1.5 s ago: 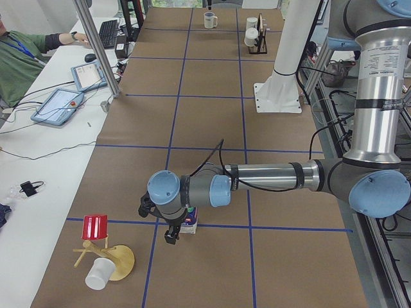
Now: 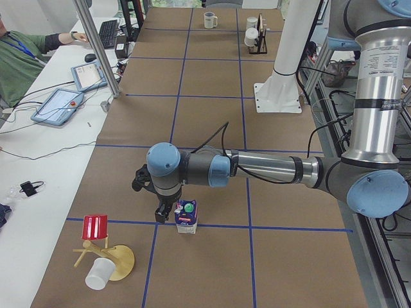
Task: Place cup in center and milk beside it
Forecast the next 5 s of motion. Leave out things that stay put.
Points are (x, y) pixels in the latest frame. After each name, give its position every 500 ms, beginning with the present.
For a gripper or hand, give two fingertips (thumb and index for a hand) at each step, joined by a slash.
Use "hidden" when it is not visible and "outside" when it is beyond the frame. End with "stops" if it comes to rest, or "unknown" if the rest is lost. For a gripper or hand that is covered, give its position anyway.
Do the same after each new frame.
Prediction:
white mug: (209, 21) (209, 21) (209, 21) (209, 21) (209, 21) (208, 21) (199, 21) (191, 25) (187, 40) (193, 57) (200, 75)
left gripper: (160, 223)/(161, 218) (155, 218)/(156, 213) (150, 212)/(151, 208) (147, 210)/(149, 205) (147, 209)/(149, 205) (148, 209)/(150, 205) (149, 210)/(150, 206) stops
right gripper: outside outside outside outside outside (209, 20)/(209, 17) (200, 19)/(200, 16) (193, 23)/(193, 20) (188, 37)/(188, 33) (194, 56)/(194, 52) (200, 75)/(200, 70)

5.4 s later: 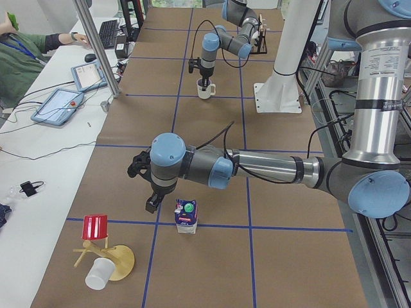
left gripper: (150, 212)/(152, 208) (150, 212)/(152, 208) (150, 211)/(151, 207) (149, 209)/(151, 205) (148, 206)/(149, 202) (149, 206)/(151, 201) (157, 212)/(159, 207) (165, 218)/(167, 212) (173, 222)/(175, 216) (178, 222)/(180, 214) (183, 223)/(184, 213)
right gripper: (204, 90)/(204, 85) (205, 92)/(205, 86) (193, 81)/(193, 77) (182, 65)/(182, 62) (179, 40)/(179, 37) (177, 21)/(177, 19) outside outside outside outside outside
hand on the left: (7, 15)/(16, 31) (3, 18)/(12, 27) (3, 19)/(12, 28) (5, 22)/(12, 29) (13, 29)/(14, 33) (19, 34)/(16, 36) (20, 34)/(16, 36) (21, 35)/(17, 36) (21, 36)/(17, 36) (21, 37)/(17, 37) (21, 39)/(17, 38)

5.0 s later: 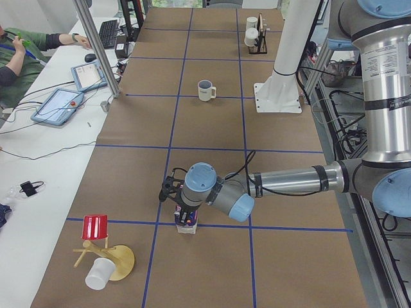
blue and white milk carton: (186, 217) (185, 217) (183, 208) (175, 182) (171, 155) (185, 123) (197, 97) (201, 95) (203, 95) stops
left gripper: (183, 223)/(184, 213) (182, 220)/(184, 211) (179, 209)/(181, 201) (173, 179)/(174, 172) (169, 149)/(170, 143) (184, 116)/(184, 111) (197, 88)/(197, 84) (200, 86)/(200, 82) (201, 85)/(201, 81) (201, 84)/(201, 79) (195, 89)/(195, 84)
hand on the left: (21, 39)/(17, 38) (22, 41)/(18, 39) (25, 42)/(22, 41) (28, 44)/(29, 45) (31, 47)/(34, 50) (29, 50)/(32, 54) (27, 53)/(31, 57) (29, 52)/(34, 57) (27, 51)/(32, 56) (23, 50)/(29, 55) (20, 50)/(26, 54)

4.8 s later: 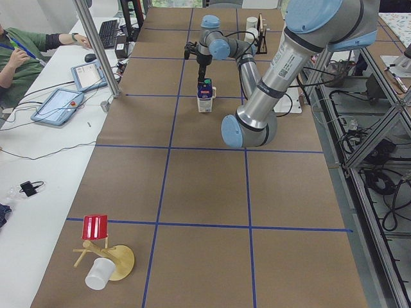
left gripper: (200, 83)/(201, 78) (181, 103)/(182, 98) (174, 137)/(174, 132) (173, 180)/(174, 175) (173, 223)/(174, 218) (173, 241)/(174, 236) (174, 240)/(175, 235) (175, 240)/(176, 235) (177, 241)/(177, 236) (178, 242)/(179, 237) (180, 243)/(181, 238)
hand on the left: (21, 49)/(28, 54) (16, 50)/(22, 55) (14, 50)/(20, 55) (14, 49)/(21, 55) (14, 48)/(21, 54) (16, 50)/(22, 55) (18, 52)/(24, 58) (17, 52)/(22, 57) (9, 48)/(13, 51) (2, 44)/(5, 46) (2, 43)/(4, 45)

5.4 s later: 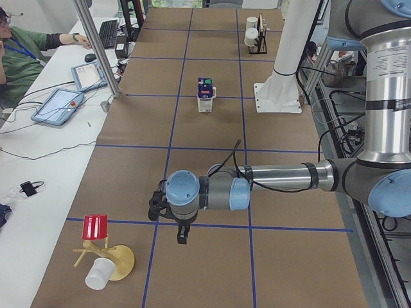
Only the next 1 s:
hand on the left: (1, 42)/(3, 45) (13, 54)/(18, 57) (21, 62)/(27, 65)

